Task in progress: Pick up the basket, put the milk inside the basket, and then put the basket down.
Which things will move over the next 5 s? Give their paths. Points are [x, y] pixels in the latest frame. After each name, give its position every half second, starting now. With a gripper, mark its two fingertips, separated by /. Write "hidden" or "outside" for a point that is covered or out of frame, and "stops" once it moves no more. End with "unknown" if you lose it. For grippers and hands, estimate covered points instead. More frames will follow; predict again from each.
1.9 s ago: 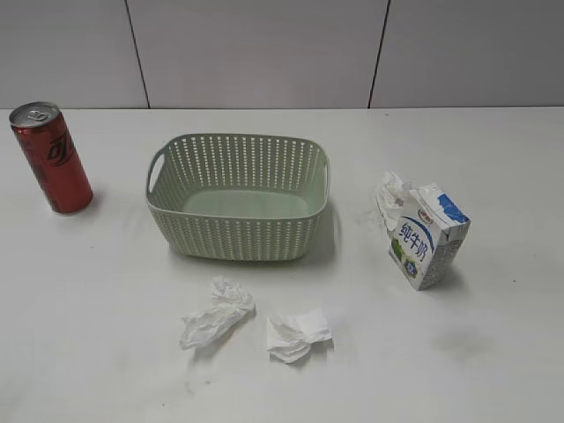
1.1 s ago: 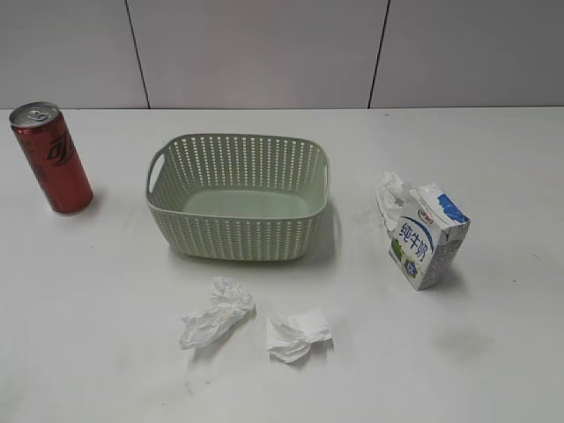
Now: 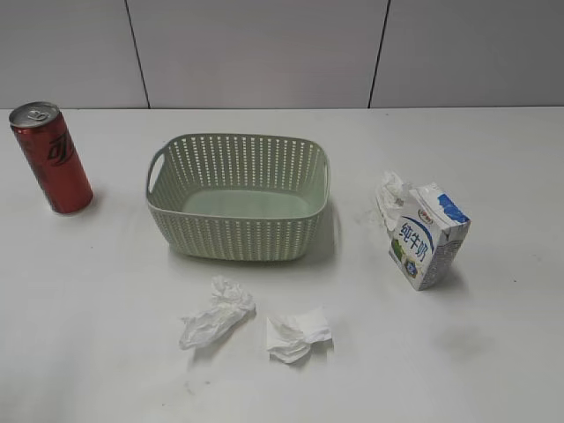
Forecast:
green plastic basket: [238, 197] [238, 197] [238, 197] [237, 197] [236, 197] [233, 188] [232, 181] stops
robot's left gripper: outside [1, 36]/[62, 40] [125, 155]/[171, 165] [154, 177]/[191, 184] [175, 179]/[175, 179] [164, 161]/[164, 161] [161, 166]/[161, 166] [162, 166]/[162, 166] [163, 168]/[163, 168] stops
robot's right gripper: outside outside outside outside outside outside outside outside [454, 156]/[504, 142] [417, 236]/[466, 223] [419, 258]/[447, 250]

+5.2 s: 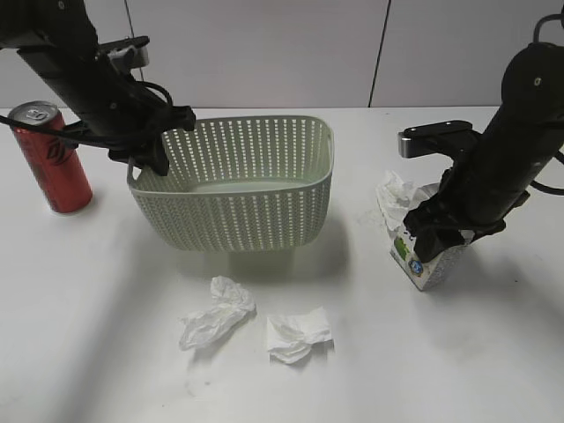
green plastic basket: [234, 182] [233, 182] [230, 180] [227, 181] [226, 184] [228, 190] [231, 196] [233, 202] stops
white and blue milk carton: [430, 237] [438, 155] [327, 96] [265, 147] [259, 166] [262, 172] [265, 178] [268, 184] stops
robot's left gripper: [163, 169]/[163, 169] [163, 169]/[163, 169] [160, 162]/[160, 162] [159, 160]/[159, 160] [158, 159]/[158, 159] [159, 158]/[159, 158] [166, 168]/[166, 168] [164, 178]/[180, 178] [125, 135]/[175, 133] outside/[51, 79] outside
robot's right gripper: [422, 258]/[446, 251] [426, 167]/[451, 160] [280, 99]/[302, 87] [263, 179]/[281, 166] [250, 149]/[286, 125] [418, 18]/outside [508, 216]/[562, 193] [505, 295]/[558, 273] [500, 286]/[553, 264] [543, 322]/outside outside

